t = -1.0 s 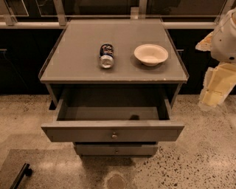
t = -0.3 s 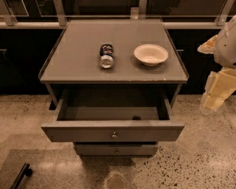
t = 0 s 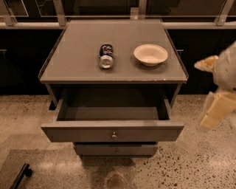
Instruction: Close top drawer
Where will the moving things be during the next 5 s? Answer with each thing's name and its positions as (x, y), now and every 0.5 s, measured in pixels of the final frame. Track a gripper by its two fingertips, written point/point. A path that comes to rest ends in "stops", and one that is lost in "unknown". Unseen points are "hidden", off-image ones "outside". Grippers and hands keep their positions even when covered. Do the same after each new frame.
gray drawer with metal knob: (113, 110) (113, 110) (113, 110) (113, 110) (113, 110) (113, 110) (113, 109) (114, 106) (114, 101) (114, 97) (114, 94)
robot gripper with yellow fingers: (195, 65)/(201, 130) (179, 104)/(178, 156) (169, 120)/(166, 154) (166, 129)/(163, 146) (164, 142)/(164, 146) (158, 146)/(157, 149) (154, 140)/(154, 144) (152, 135)/(152, 138) (150, 131)/(150, 134) (146, 125)/(146, 128) (143, 119)/(143, 122)

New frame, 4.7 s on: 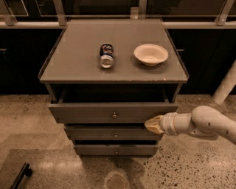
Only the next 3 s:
robot gripper with yellow fingers: (145, 123)/(145, 126) (142, 118)/(142, 120) (140, 115)/(140, 118) (144, 121)/(144, 124) (148, 128)/(148, 131) (148, 128)/(146, 133) (151, 123)/(143, 138)

